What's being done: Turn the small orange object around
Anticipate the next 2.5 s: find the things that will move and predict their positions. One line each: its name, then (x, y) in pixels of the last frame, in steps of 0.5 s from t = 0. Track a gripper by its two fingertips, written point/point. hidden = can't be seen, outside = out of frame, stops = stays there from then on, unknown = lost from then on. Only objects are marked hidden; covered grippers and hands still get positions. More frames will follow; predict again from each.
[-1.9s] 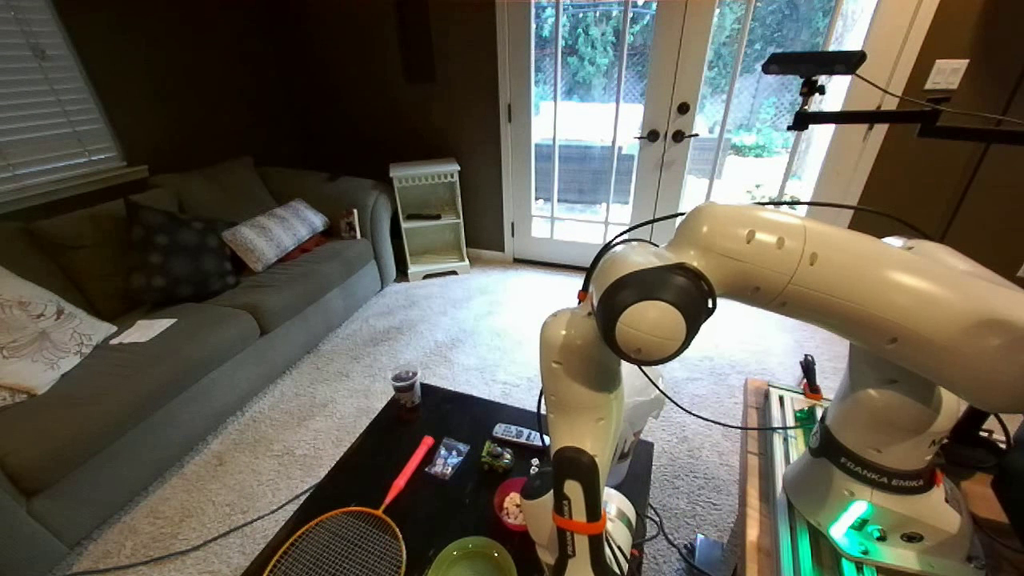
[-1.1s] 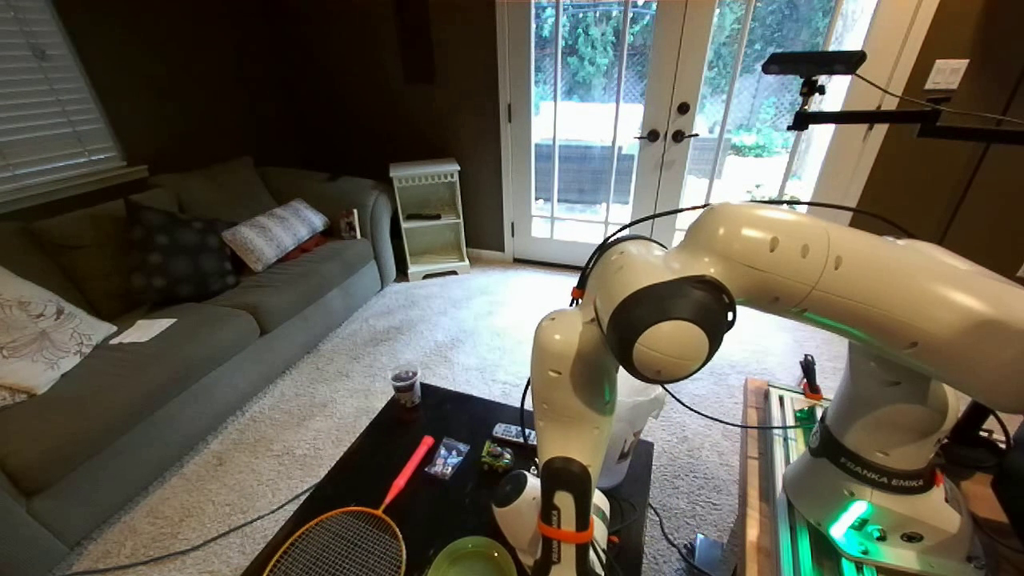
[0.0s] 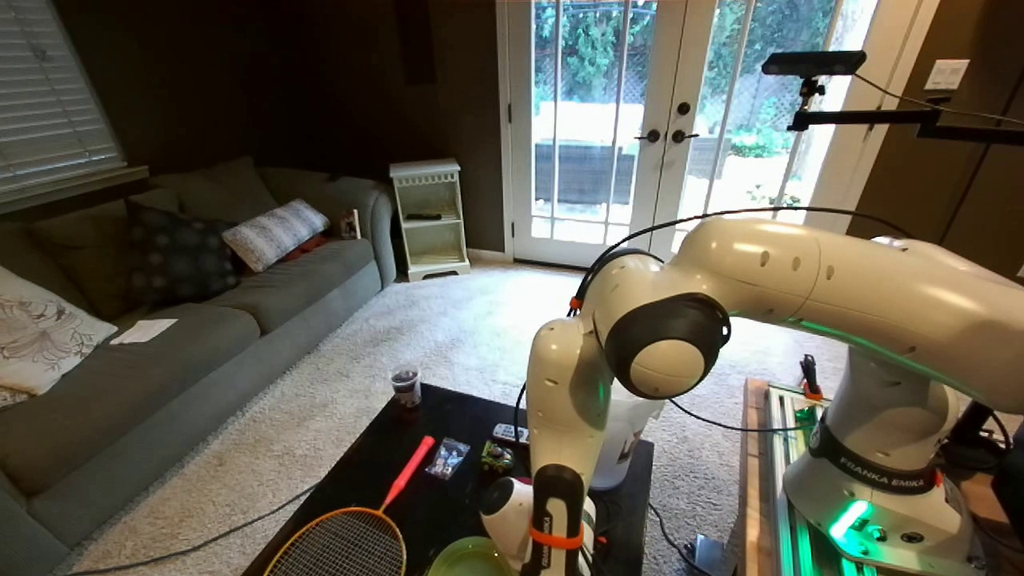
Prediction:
gripper: outside outside outside outside (595, 563)/outside (583, 550)/outside

